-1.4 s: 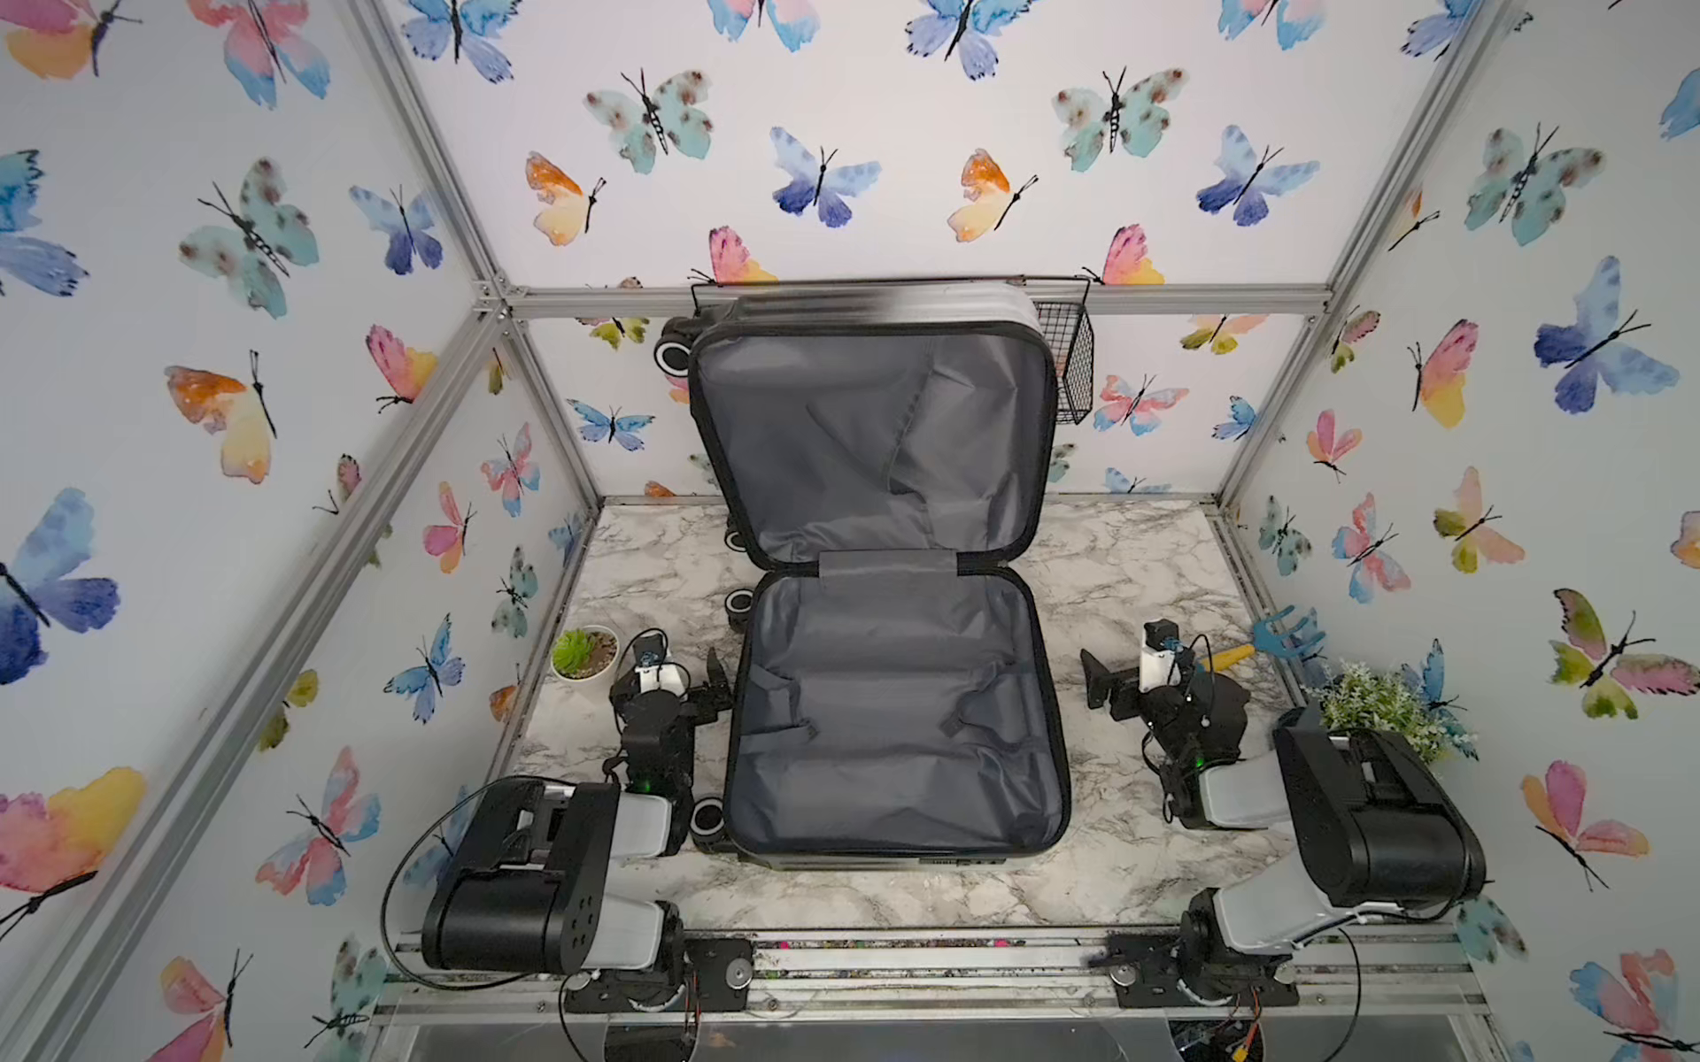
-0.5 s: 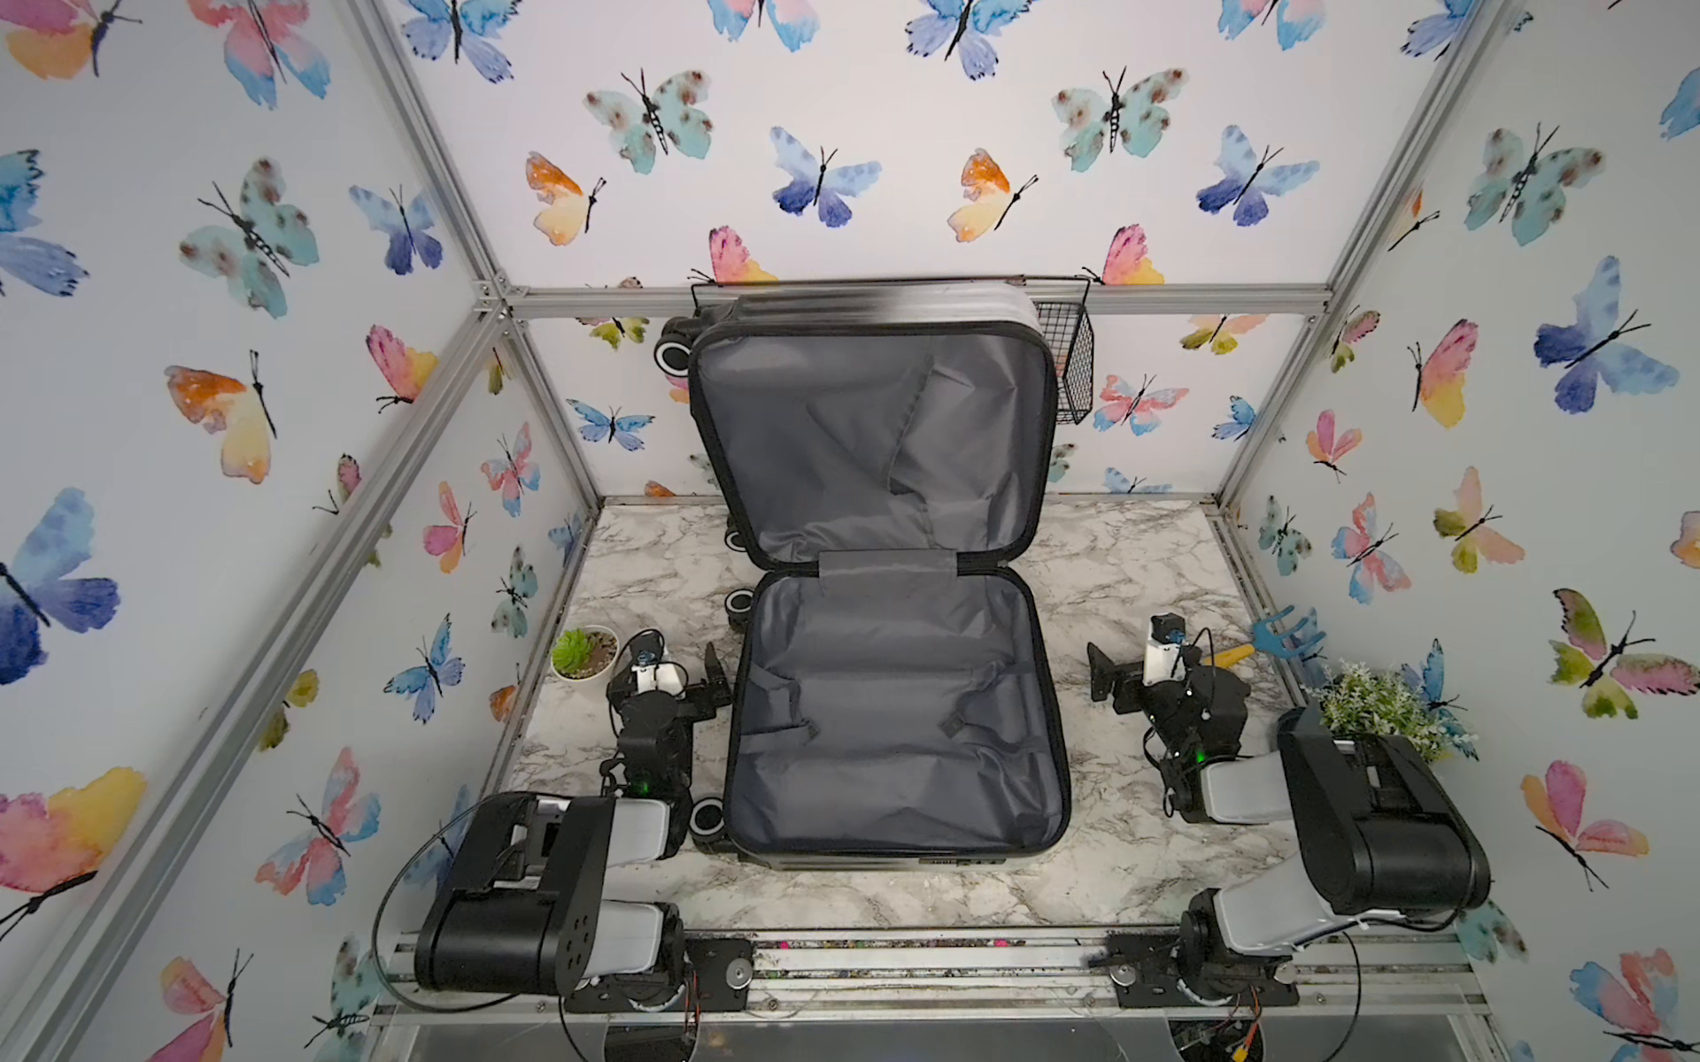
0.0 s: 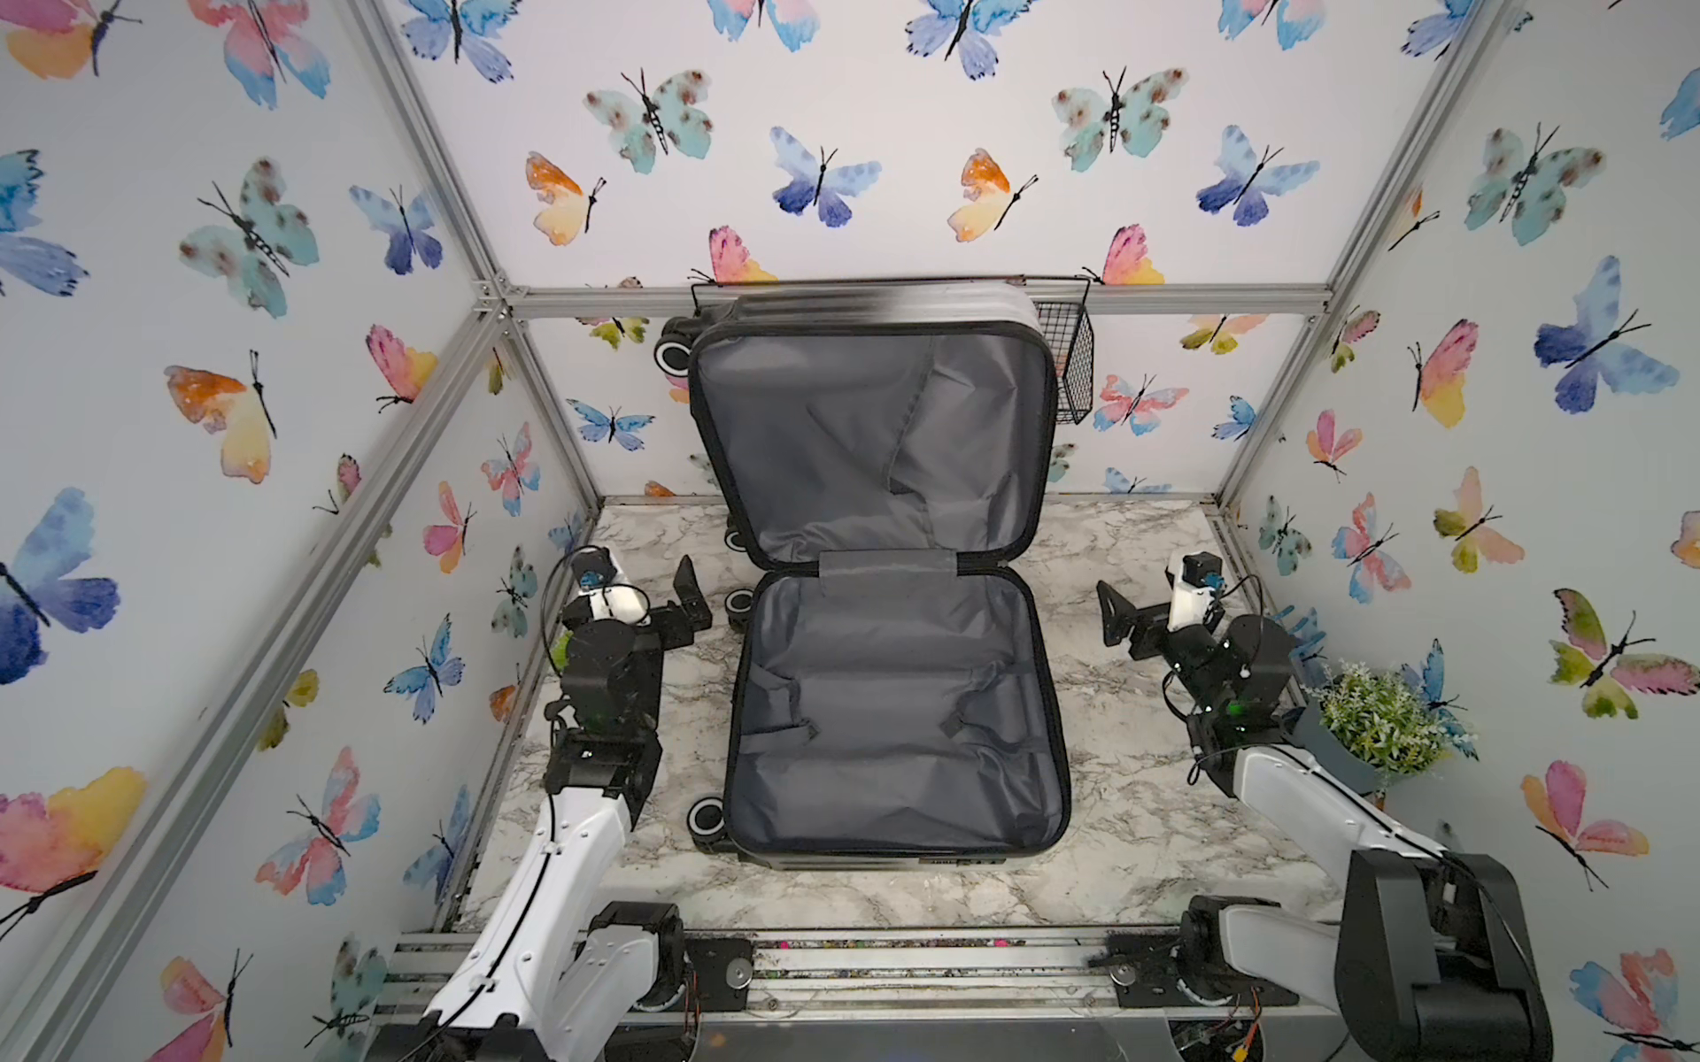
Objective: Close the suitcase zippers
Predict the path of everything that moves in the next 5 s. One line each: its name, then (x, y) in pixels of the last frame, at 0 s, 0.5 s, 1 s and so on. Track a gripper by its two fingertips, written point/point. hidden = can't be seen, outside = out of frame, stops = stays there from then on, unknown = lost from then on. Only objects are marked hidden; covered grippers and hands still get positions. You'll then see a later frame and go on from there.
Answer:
black and white space-print suitcase: (879, 576) (879, 576) (879, 576) (879, 576) (879, 576) (880, 577) (881, 580) (879, 594) (869, 635) (863, 665) (862, 677)
robot's left gripper: (607, 579)/(685, 560) (715, 580)/(762, 549) (766, 466)/(776, 411) (804, 329)/(805, 269) (799, 332)/(807, 272) (790, 353)/(802, 293) (810, 317)/(811, 304) (841, 378)/(843, 372) (785, 537)/(789, 525) (757, 607)/(802, 549) (598, 568)/(660, 506)
robot's right gripper: (1105, 582)/(1169, 570) (1080, 595)/(1131, 595) (1021, 659)/(1078, 660) (1025, 678)/(1065, 686) (1026, 676)/(1063, 684) (1030, 679)/(1055, 685) (1036, 677)/(1042, 679) (1026, 663)/(1030, 665) (1001, 628)/(1021, 642) (1066, 620)/(1107, 641) (1087, 561)/(1133, 579)

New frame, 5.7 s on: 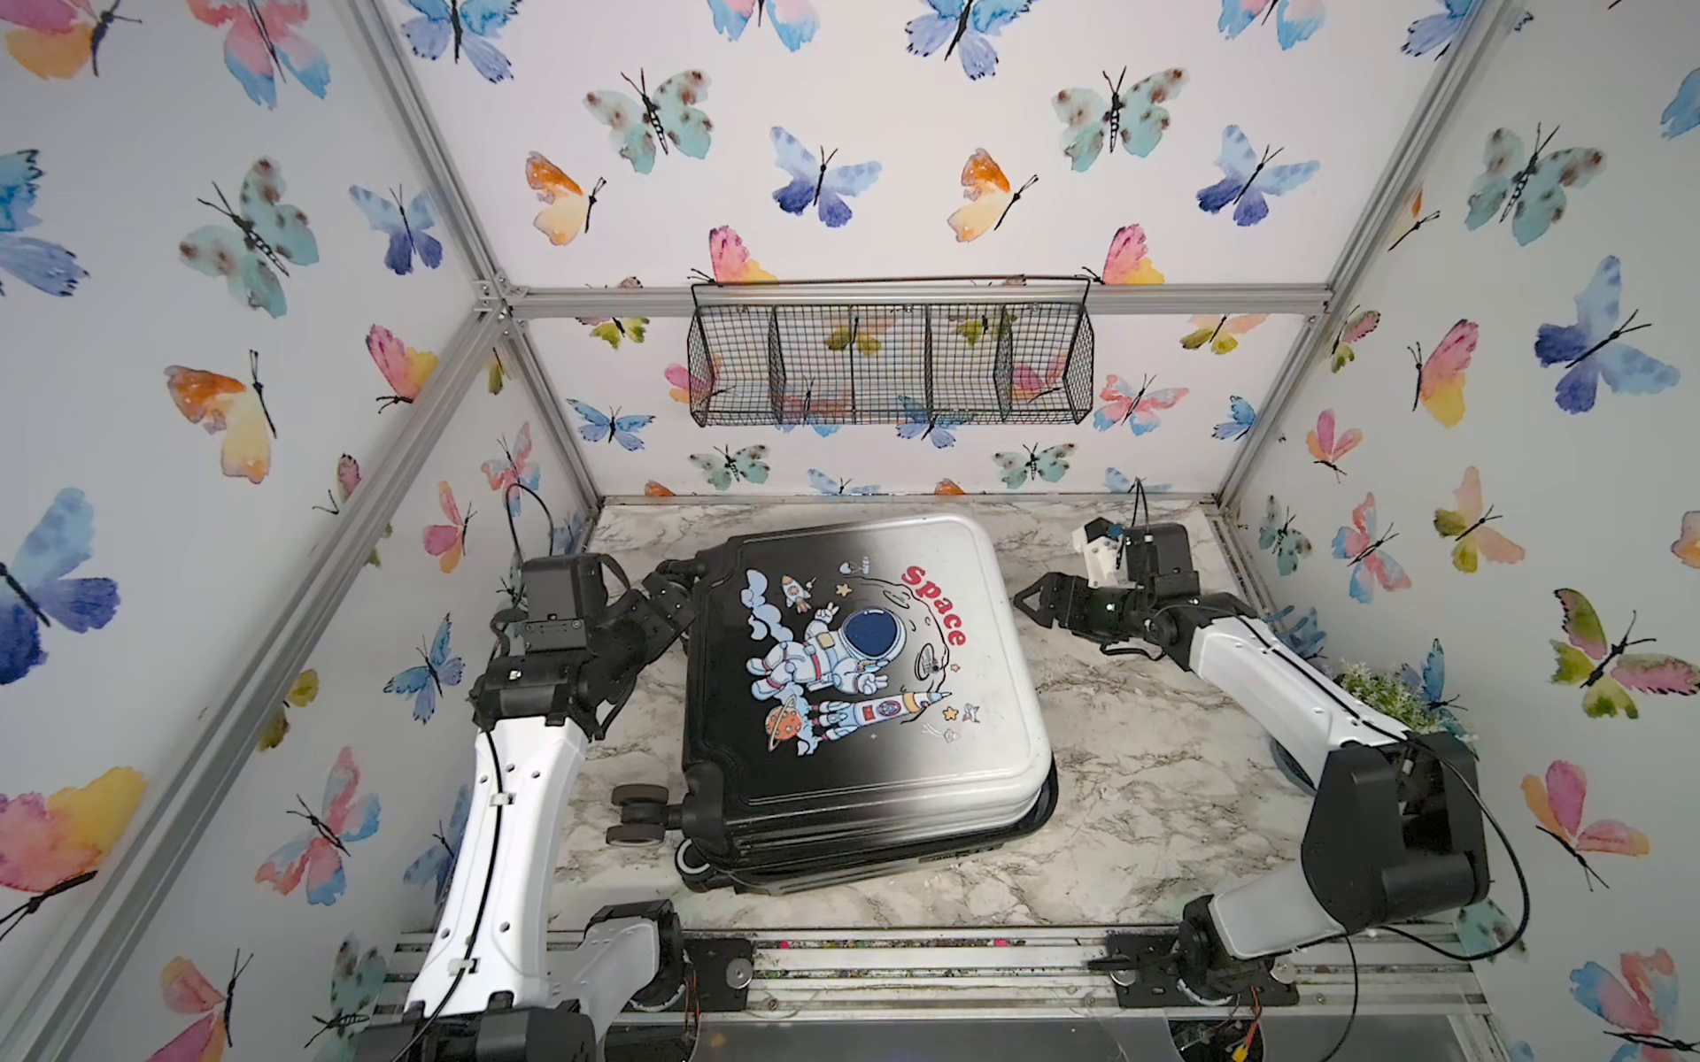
black and white space-print suitcase: (855, 698) (852, 691) (845, 672) (864, 667) (869, 672) (869, 672) (870, 671) (873, 666) stops
robot's left gripper: (637, 653)/(689, 598) (701, 603)/(747, 556) (752, 521)/(802, 487) (796, 500)/(848, 474) (772, 505)/(834, 483) (632, 648)/(703, 598) (653, 830)/(699, 771) (689, 764)/(711, 732) (679, 728)/(692, 709) (676, 738)/(692, 716) (688, 702)/(703, 679)
robot's right gripper: (1017, 596)/(1053, 609) (1000, 631)/(1028, 652) (998, 676)/(1023, 686) (1001, 714)/(1033, 721) (1033, 693)/(1086, 688) (1080, 594)/(1140, 595) (1062, 558)/(1116, 562) (1062, 567)/(1116, 570) (1075, 602)/(1131, 605) stops

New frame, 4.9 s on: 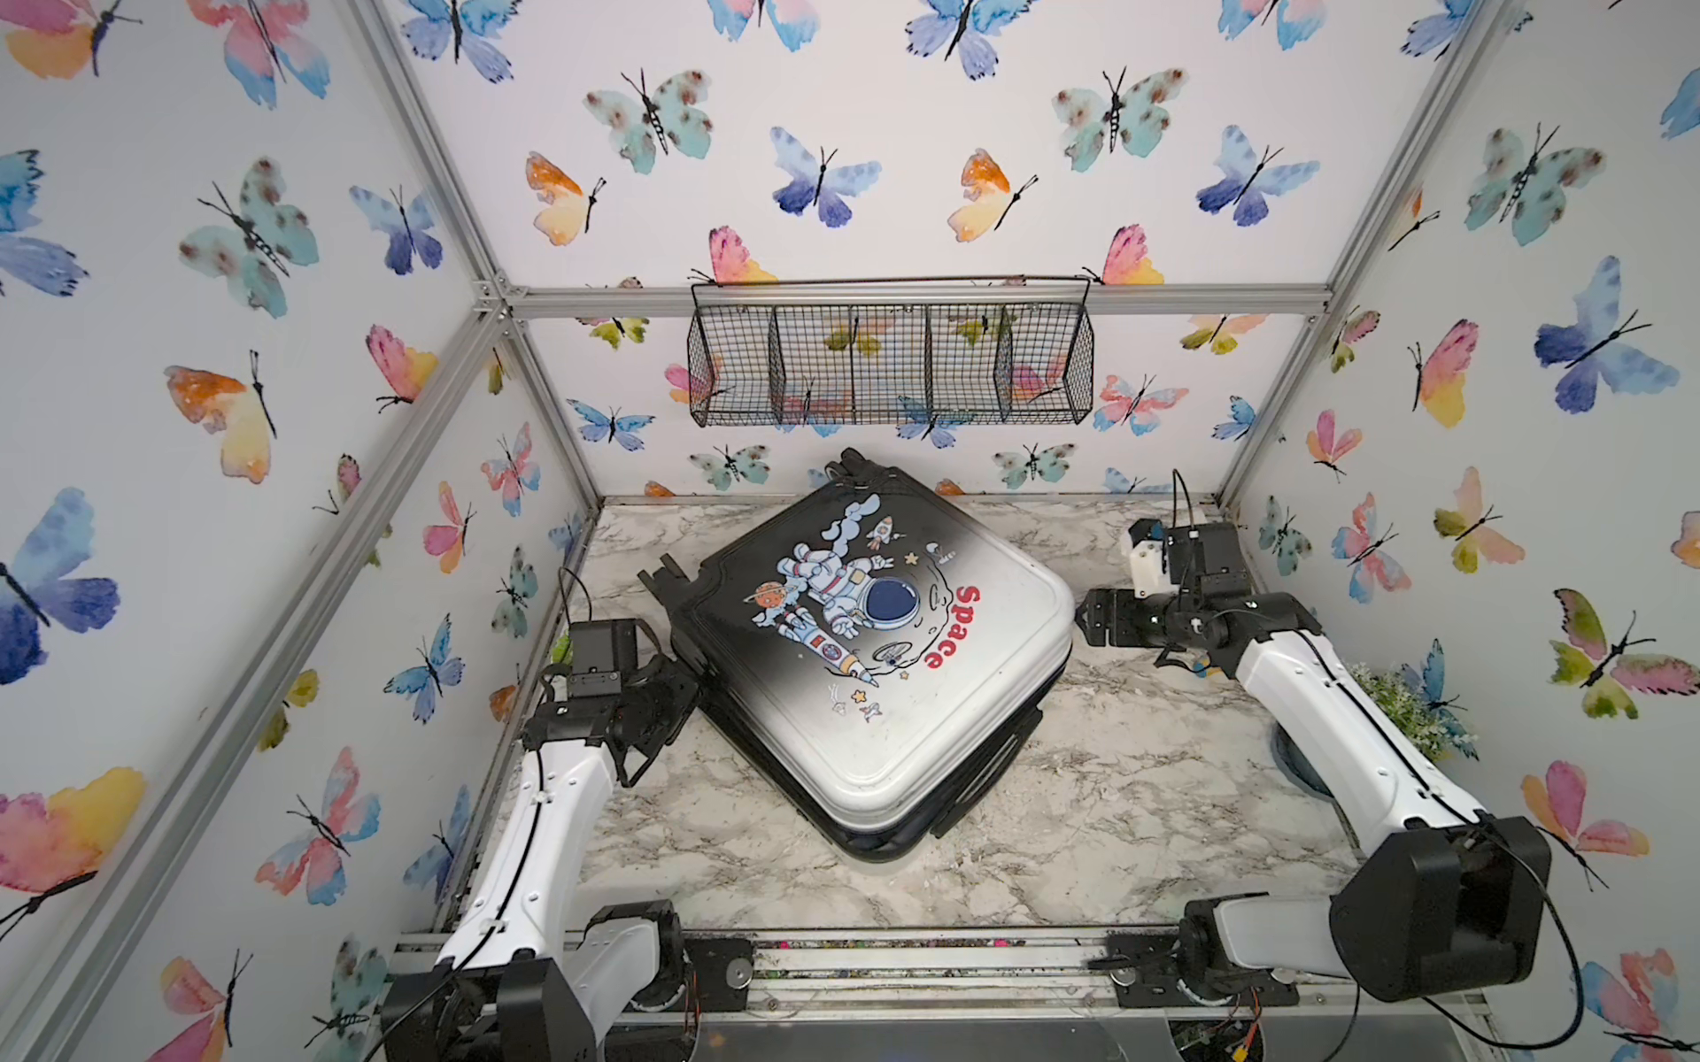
black and white space-print suitcase: (871, 653) (871, 653) (871, 653) (871, 653) (871, 653) (871, 653) (870, 650) (865, 641) (848, 632) (833, 621) (827, 618)
robot's left gripper: (688, 705)/(703, 682) (694, 706)/(707, 687) (690, 703)/(701, 691) (686, 713)/(696, 700) (689, 704)/(700, 688) (699, 706)/(709, 692) (702, 701)/(709, 693) (687, 669)/(693, 664) (672, 641)/(677, 638) (660, 620)/(664, 618) (653, 611)/(657, 610)
robot's right gripper: (1078, 612)/(1133, 615) (1079, 615)/(1134, 617) (1079, 618)/(1134, 620) (1079, 618)/(1133, 620) (1079, 619)/(1133, 620) (1081, 617)/(1135, 619) (1091, 614)/(1146, 618) (1086, 657)/(1124, 660) (1042, 679)/(1063, 664) (1011, 676)/(1021, 651) (996, 695)/(1008, 665)

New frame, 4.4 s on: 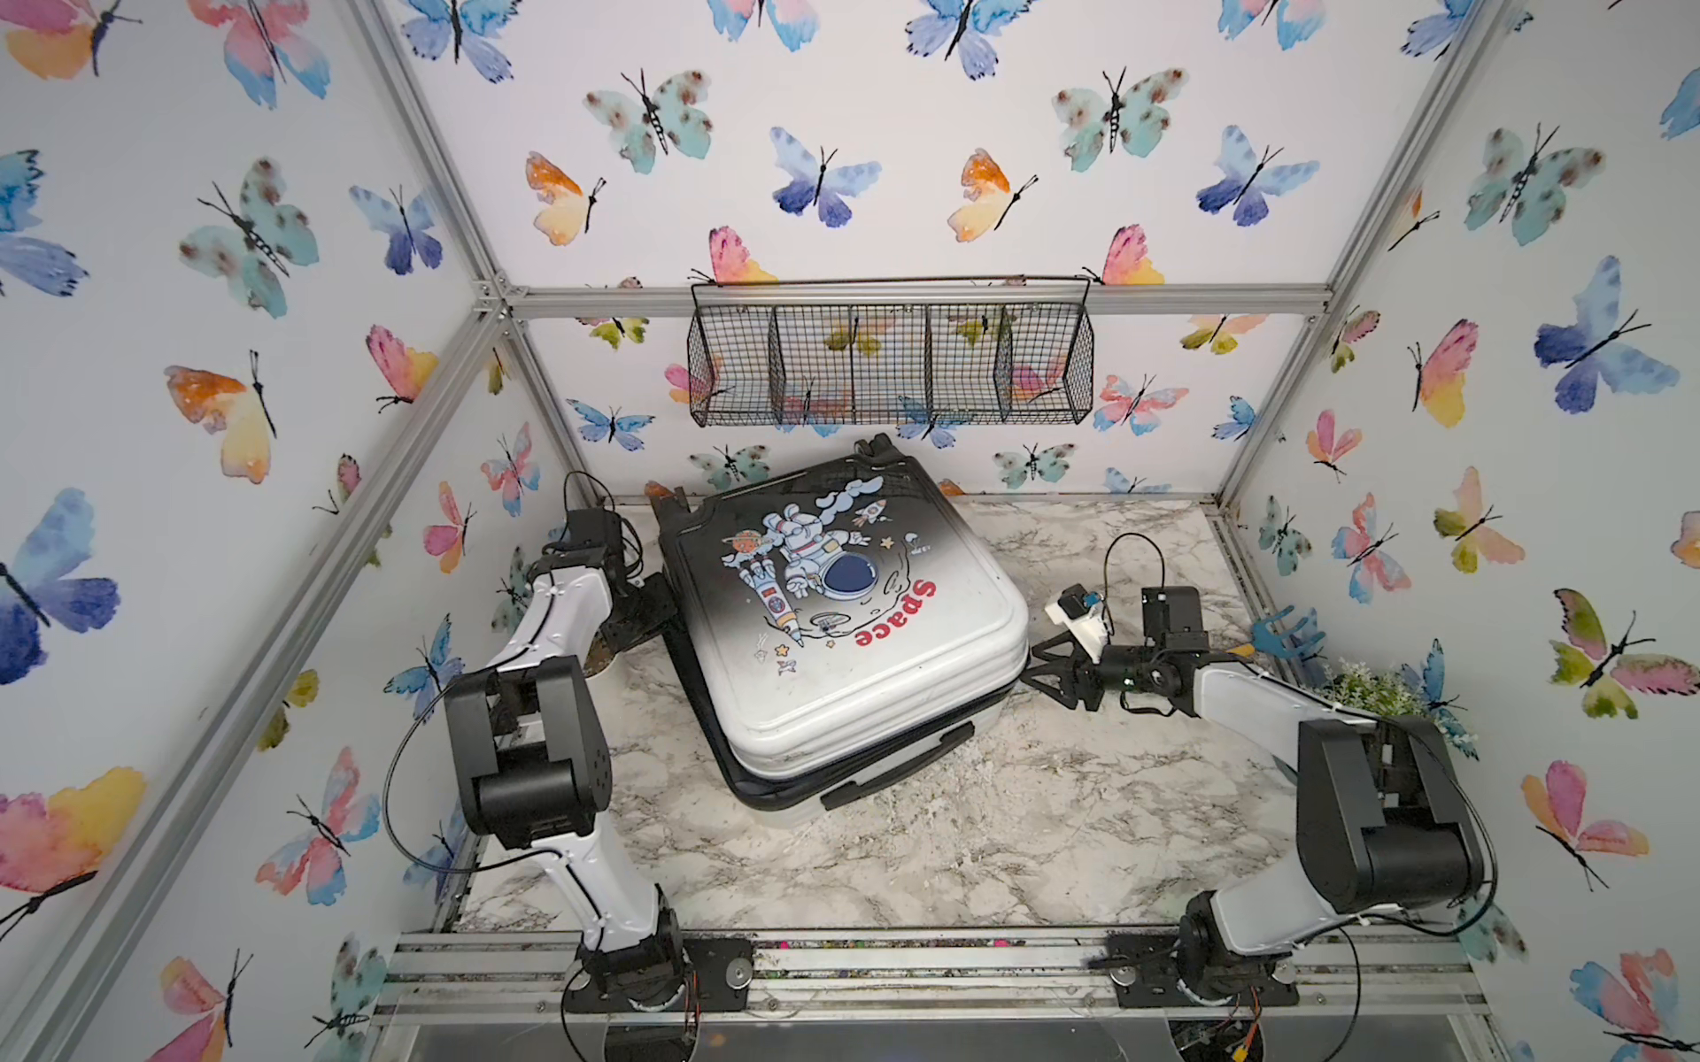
black and white space-print suitcase: (834, 621) (828, 618) (823, 616) (817, 613) (811, 613) (810, 615) (812, 622) (815, 634) (821, 648) (816, 667) (822, 684)
robot's left gripper: (663, 625)/(668, 622) (654, 613)/(658, 611) (649, 605)/(652, 604) (648, 603)/(652, 602) (644, 600)/(648, 599) (644, 600)/(647, 599) (649, 600)/(652, 598) (651, 603)/(655, 601) (652, 638)/(656, 636) (629, 712)/(632, 708) (644, 716)/(646, 712)
robot's right gripper: (1018, 672)/(1029, 649) (996, 706)/(1007, 676) (992, 666)/(1000, 638) (988, 671)/(993, 649) (977, 677)/(980, 662) (987, 684)/(987, 683) (975, 726)/(976, 725) (901, 768)/(901, 767) (864, 779)/(864, 778) (926, 768)/(926, 767) (897, 822)/(897, 820)

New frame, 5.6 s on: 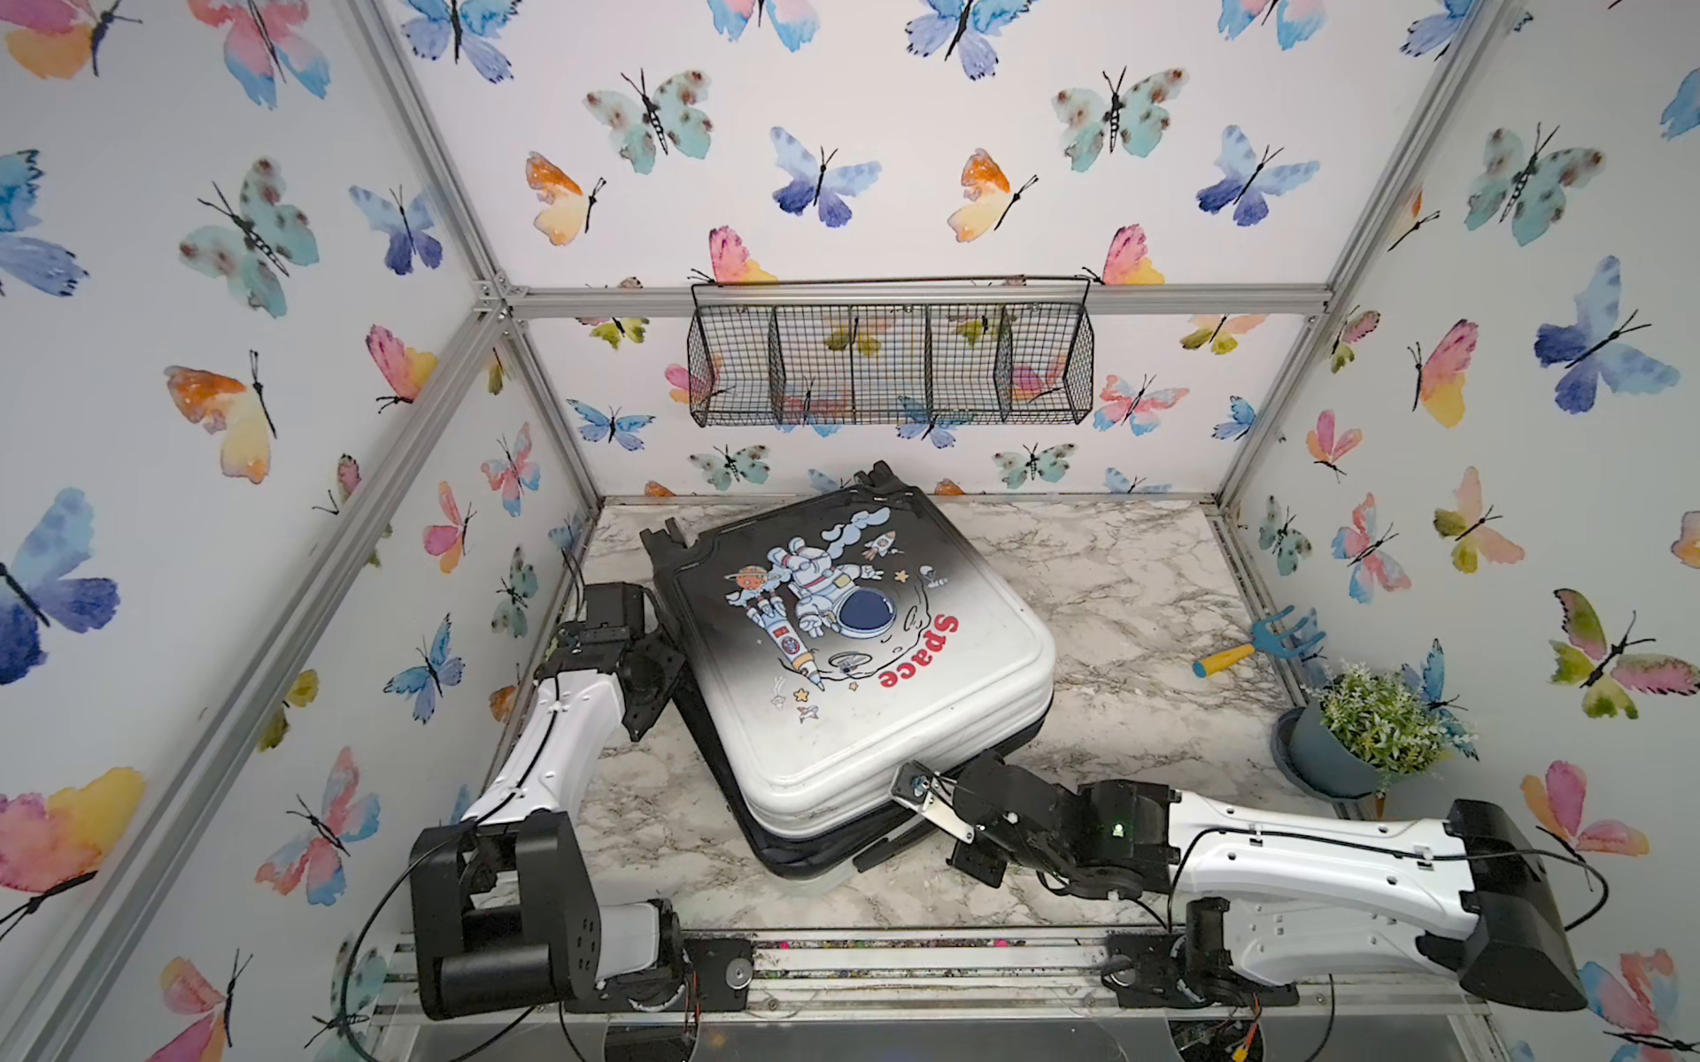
black and white space-print suitcase: (850, 669) (847, 677) (866, 666) (866, 664) (824, 648) (780, 632) (806, 646) (814, 634) stops
robot's left gripper: (661, 687)/(663, 683) (660, 703)/(662, 698) (677, 683)/(679, 678) (679, 683)/(682, 677) (650, 738)/(652, 733) (666, 776)/(667, 771) (671, 771)/(673, 766) (687, 763)/(689, 758) stops
robot's right gripper: (926, 815)/(926, 814) (920, 825)/(921, 824) (839, 860)/(839, 858) (801, 869)/(801, 867) (900, 798)/(900, 797) (935, 756)/(936, 755) (909, 816)/(909, 815) (862, 865)/(862, 864) (935, 812)/(959, 777) (935, 815)/(966, 782) (945, 786)/(958, 773)

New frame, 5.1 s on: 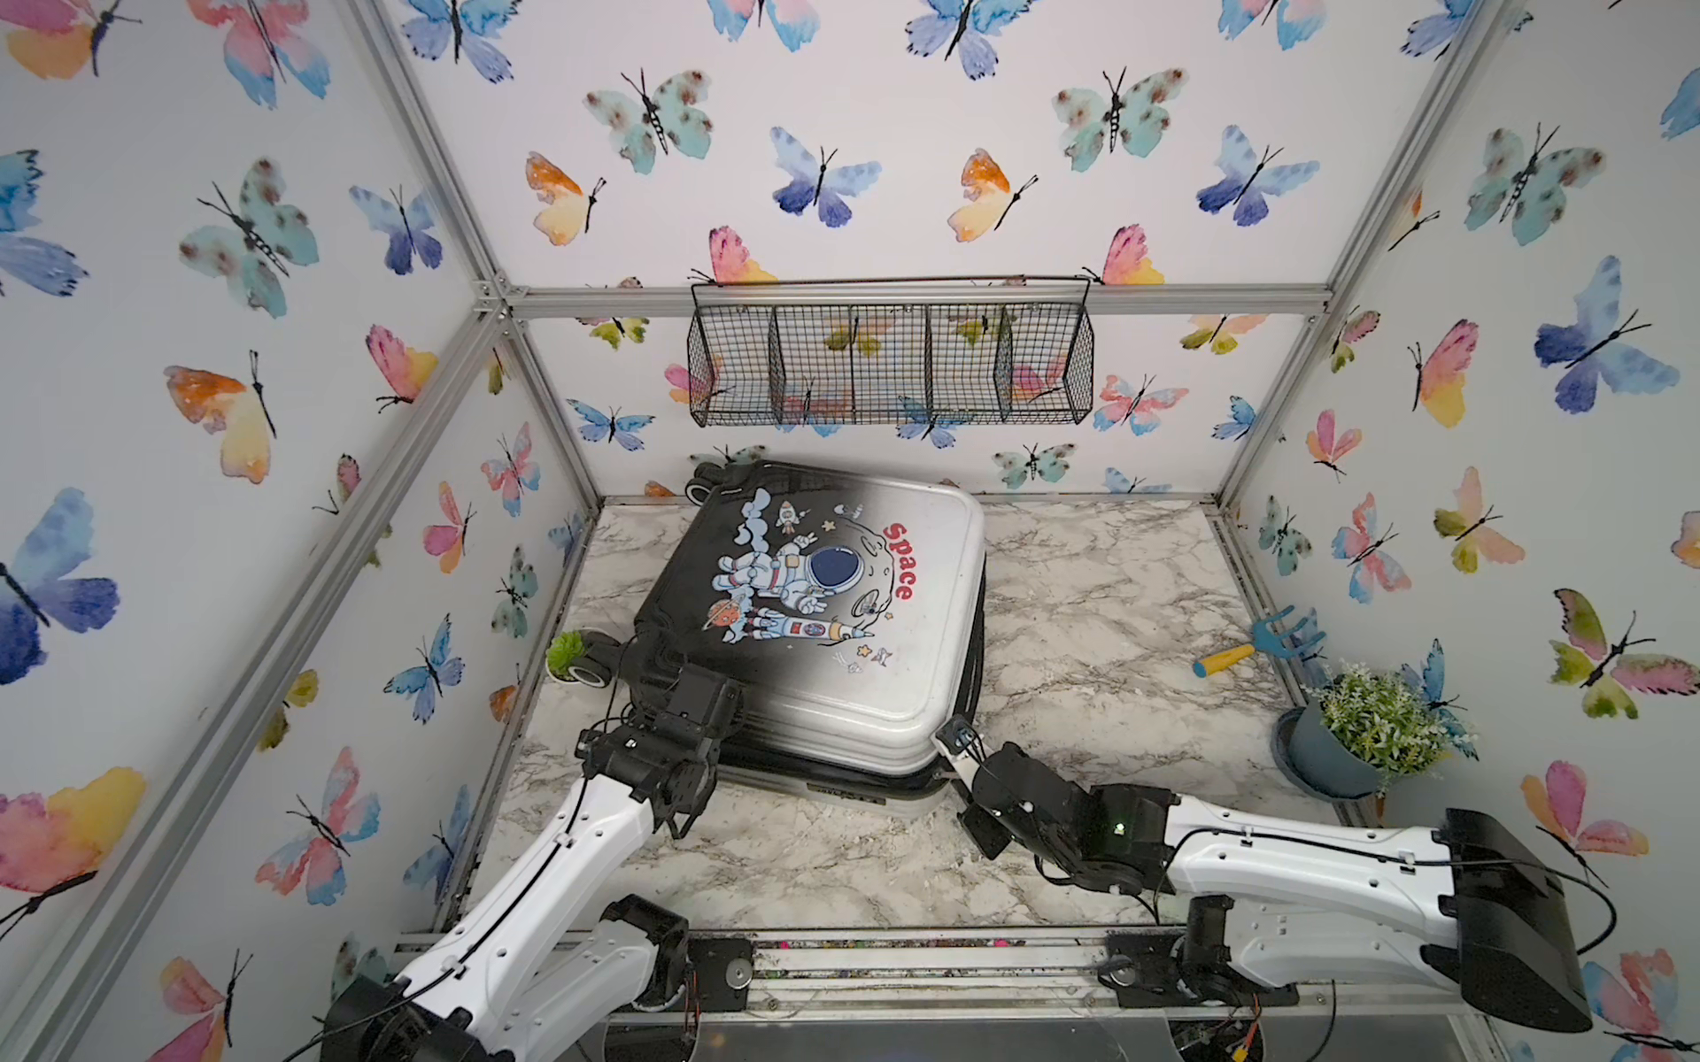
black and white space-print suitcase: (810, 629) (813, 632) (834, 645) (852, 654) (863, 658) (847, 645) (845, 647) (857, 634) (885, 624) (907, 615) (911, 613)
robot's left gripper: (693, 761)/(694, 756) (693, 760)/(694, 755) (689, 758)/(691, 754) (690, 753)/(692, 748) (694, 745)/(695, 740) (704, 768)/(705, 762) (717, 777)/(725, 753) (637, 756)/(697, 699) (590, 623)/(675, 635) (703, 686)/(755, 739) (747, 696)/(776, 744)
robot's right gripper: (951, 777)/(958, 770) (956, 787)/(957, 785) (911, 826)/(912, 824) (904, 841)/(905, 839) (901, 845)/(902, 843) (959, 788)/(960, 787) (975, 778)/(976, 777) (1002, 743)/(1003, 742) (1060, 686)/(1061, 685) (1097, 635)/(1098, 635) (1097, 634)/(1098, 634)

